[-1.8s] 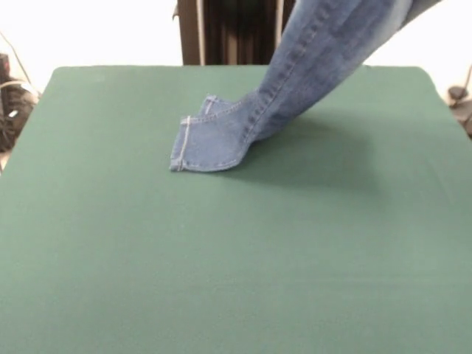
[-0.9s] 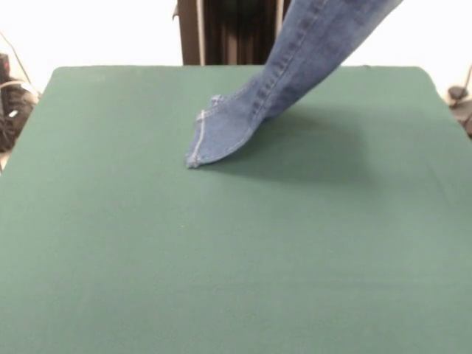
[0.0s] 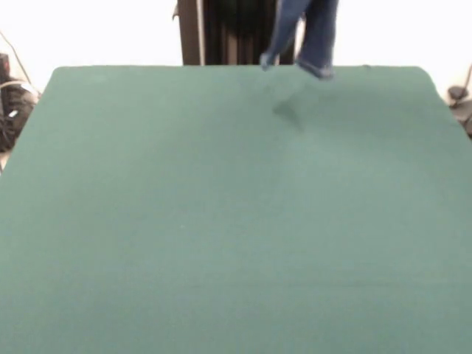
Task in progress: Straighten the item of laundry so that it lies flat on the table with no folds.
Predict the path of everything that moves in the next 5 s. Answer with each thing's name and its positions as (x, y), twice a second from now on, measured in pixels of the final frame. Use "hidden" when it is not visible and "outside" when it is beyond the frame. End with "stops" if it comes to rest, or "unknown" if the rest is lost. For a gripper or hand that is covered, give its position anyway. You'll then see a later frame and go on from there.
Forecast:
blue denim jeans: (307, 27) (176, 4) hidden hidden hidden (34, 14) (24, 20) (25, 32) (19, 41) (13, 51) (11, 56)

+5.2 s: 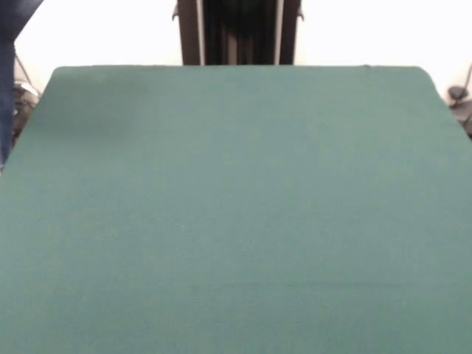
blue denim jeans: (10, 53) (18, 28) (27, 50) (33, 53) (40, 54) (54, 52) (83, 54) (115, 52) (135, 51) (145, 49) (145, 50)

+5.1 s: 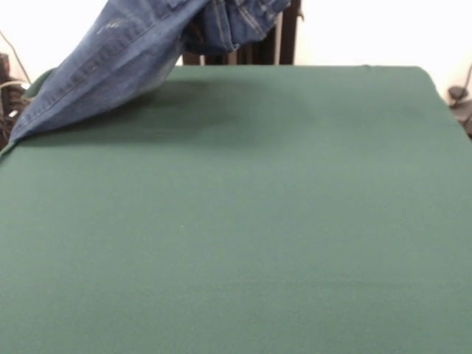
blue denim jeans: (145, 50) (156, 51) (167, 53) (173, 53) (187, 54) (217, 61) (241, 69) (247, 72) (270, 66) (287, 70) (313, 124)

